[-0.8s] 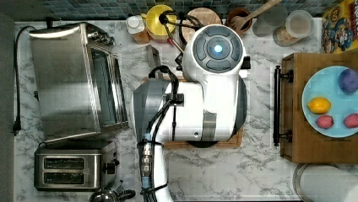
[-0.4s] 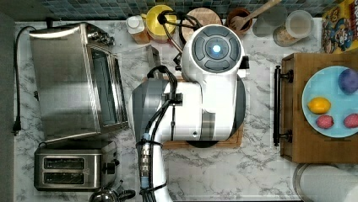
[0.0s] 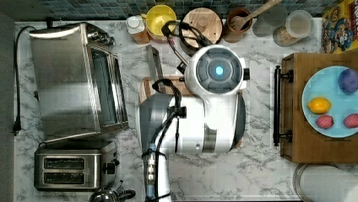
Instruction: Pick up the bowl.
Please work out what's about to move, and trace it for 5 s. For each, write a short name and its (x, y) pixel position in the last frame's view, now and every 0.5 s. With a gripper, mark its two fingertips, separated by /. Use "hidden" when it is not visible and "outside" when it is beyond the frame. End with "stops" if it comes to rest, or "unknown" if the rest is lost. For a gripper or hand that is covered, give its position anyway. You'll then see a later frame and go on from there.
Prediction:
black bowl: hidden (202, 126) (202, 126) (202, 126) (202, 126) (202, 126) (202, 126) (201, 125) (199, 124) (195, 122) (193, 116)
gripper: (202, 85)/(197, 81) (214, 116)/(209, 112) (239, 122)/(227, 112) (243, 130)/(228, 123) (245, 129)/(231, 124) (243, 141)/(229, 135) (239, 143)/(226, 137) (230, 138)/(217, 133) (226, 135)/(221, 132) (222, 137)/(218, 135) (219, 130)/(215, 128)

